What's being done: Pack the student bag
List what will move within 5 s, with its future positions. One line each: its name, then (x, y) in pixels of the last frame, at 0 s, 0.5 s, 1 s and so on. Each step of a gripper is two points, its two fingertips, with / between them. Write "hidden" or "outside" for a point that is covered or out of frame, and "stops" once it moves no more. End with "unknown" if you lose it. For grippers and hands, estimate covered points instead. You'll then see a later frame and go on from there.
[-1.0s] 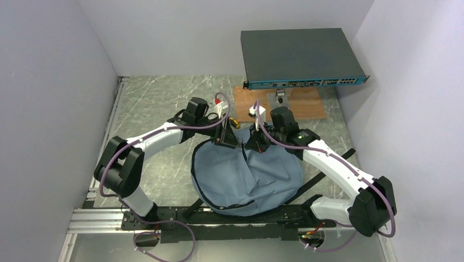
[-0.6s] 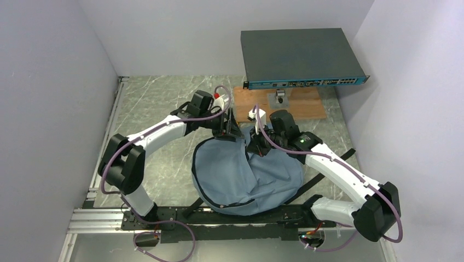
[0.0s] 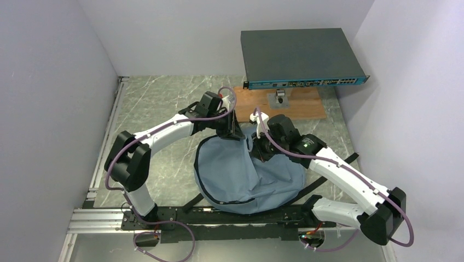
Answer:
robot's left gripper: (239, 138)/(244, 137) (239, 138)/(243, 137) (232, 132)/(237, 130) (222, 125)/(233, 125) (198, 143)/(213, 143) (188, 154)/(203, 154) (188, 157)/(203, 156) (192, 162)/(201, 161) (197, 161)/(197, 161) (195, 159)/(195, 159) (178, 152)/(195, 150)
robot's right gripper: (251, 155)/(252, 154) (259, 171)/(259, 171) (264, 189)/(264, 189) (257, 174)/(264, 170) (227, 192)/(233, 184) (223, 200)/(226, 196) (223, 207)/(226, 202) (224, 206)/(224, 205) (232, 203)/(232, 203) (243, 203)/(243, 203) (234, 181)/(241, 175)

